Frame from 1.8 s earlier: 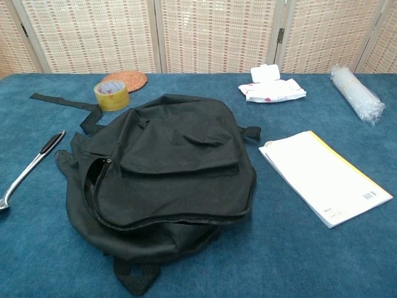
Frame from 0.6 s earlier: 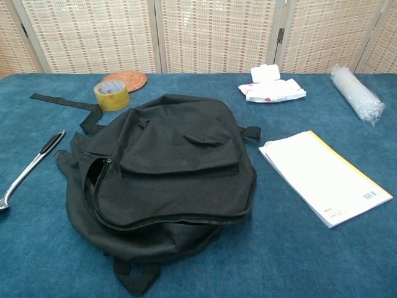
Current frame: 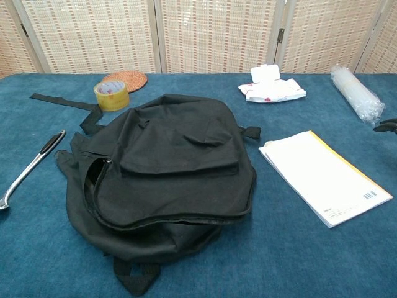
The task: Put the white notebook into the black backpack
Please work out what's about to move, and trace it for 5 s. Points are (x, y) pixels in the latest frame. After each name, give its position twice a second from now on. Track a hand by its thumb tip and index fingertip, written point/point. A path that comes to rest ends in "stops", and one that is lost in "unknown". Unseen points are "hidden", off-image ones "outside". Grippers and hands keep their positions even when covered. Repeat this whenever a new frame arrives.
white notebook: (323, 175) (323, 175) (295, 172) (292, 173) (290, 174) (289, 174) (279, 170) (265, 160) (254, 154) (249, 149) (249, 147)
right robot hand: (396, 186)/(374, 130) (385, 189)/(352, 133) (347, 201)/(309, 143) (344, 197)/(303, 142) (339, 196)/(296, 143) (333, 198)/(290, 147) (323, 193)/(287, 153) (296, 180)/(273, 150) (276, 173)/(258, 153) (271, 169)/(256, 154) (270, 165)/(266, 158)

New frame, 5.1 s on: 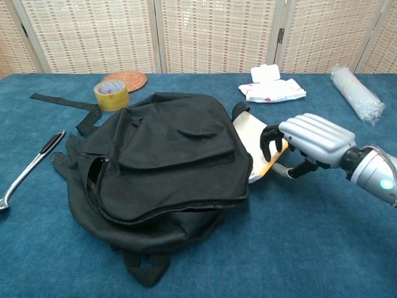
white notebook: (249, 147) (257, 143) (315, 100) (374, 44) (376, 53) (376, 58) (375, 63) (375, 65) (375, 65) (373, 59) (342, 37)
left robot hand: outside outside outside (64, 166)/(116, 105) (131, 217)/(188, 164) (144, 217)/(186, 175) (148, 215)/(179, 183) (147, 211)/(171, 190) (154, 205)/(165, 193) (157, 167)/(159, 157) (155, 100)/(153, 91)
right robot hand: (270, 165)/(269, 160) (288, 156)/(285, 151) (338, 93)/(337, 85) outside outside outside outside outside outside outside outside

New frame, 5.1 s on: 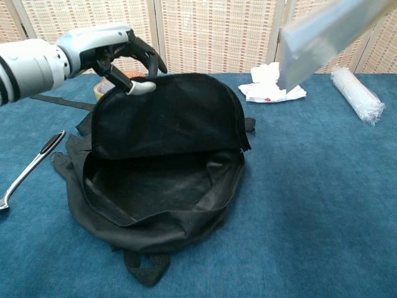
white notebook: (335, 32) (200, 72) (128, 117) (123, 175) (133, 195) (133, 178) (135, 163) (144, 164) (152, 166) (155, 167) hidden
black backpack: (158, 164) (158, 158) (158, 156) (158, 155) (158, 154) (158, 153) (158, 153) (158, 152) (158, 154) (158, 171) (159, 173)
left robot hand: (154, 86)/(152, 77) (154, 67)/(161, 57) (156, 64)/(159, 53) (159, 62)/(159, 53) (156, 61)/(155, 52) (156, 58)/(156, 50) (155, 57)/(155, 48) (152, 58)/(151, 49) (152, 63)/(153, 54) (148, 71)/(159, 60) (108, 67)/(121, 43)
right robot hand: outside (283, 9)/(278, 0) (183, 75)/(178, 66) (153, 150)/(150, 142) (168, 188)/(166, 181) (166, 174)/(163, 169) (167, 166)/(164, 162) (178, 169)/(152, 143) (201, 173)/(162, 125) (270, 177)/(227, 114) (350, 165)/(312, 99)

